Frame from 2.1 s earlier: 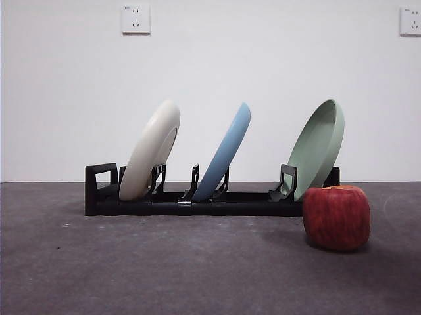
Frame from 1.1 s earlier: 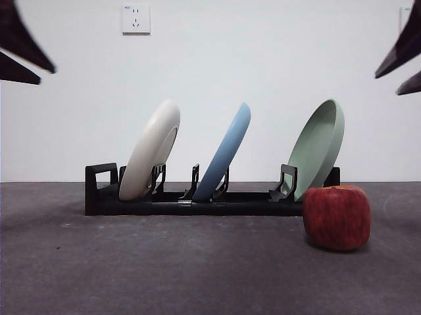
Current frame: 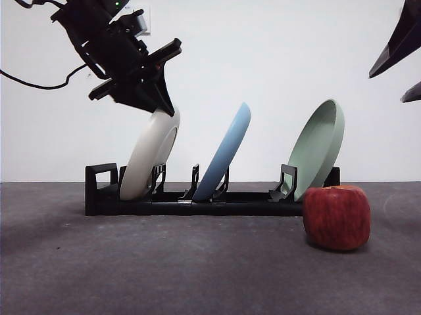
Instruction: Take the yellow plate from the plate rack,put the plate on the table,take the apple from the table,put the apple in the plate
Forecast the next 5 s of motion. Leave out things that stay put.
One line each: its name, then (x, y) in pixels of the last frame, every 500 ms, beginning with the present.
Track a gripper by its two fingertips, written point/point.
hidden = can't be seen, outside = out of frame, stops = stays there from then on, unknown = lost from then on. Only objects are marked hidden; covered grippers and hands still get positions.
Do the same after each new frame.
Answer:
pale yellow plate: (150, 151) (129, 86) (92, 37) (127, 105) (178, 205) (193, 242) stops
red apple: (336, 218) (336, 218) (336, 218) (336, 218) (336, 218) (336, 218) (336, 218) (337, 218) (324, 177) (252, 146) (210, 174)
left gripper: (172, 116)/(166, 114) (160, 46)/(155, 44) outside (218, 145)/(212, 136) (246, 208)/(236, 198) (265, 160)/(230, 152) outside outside outside outside outside
right gripper: (370, 77)/(401, 101) (370, 77)/(402, 101) (369, 77)/(402, 101) (370, 77)/(402, 101) (370, 77)/(402, 101) (358, 52)/(403, 86) (321, 97)/(382, 118) (304, 196)/(369, 197) (293, 188)/(355, 181) (221, 157)/(282, 151) (178, 187)/(239, 177)

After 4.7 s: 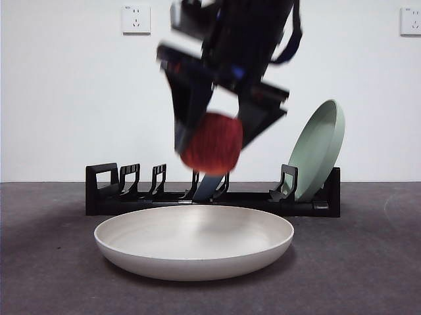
red apple: (211, 143) (209, 194) (205, 215) stops
right gripper: (179, 154)/(240, 149) (177, 207)/(239, 195) (170, 226)/(237, 216) (169, 148)/(236, 155) (220, 56)/(280, 64) outside (410, 85)/(420, 108) (418, 83)/(420, 108) stops

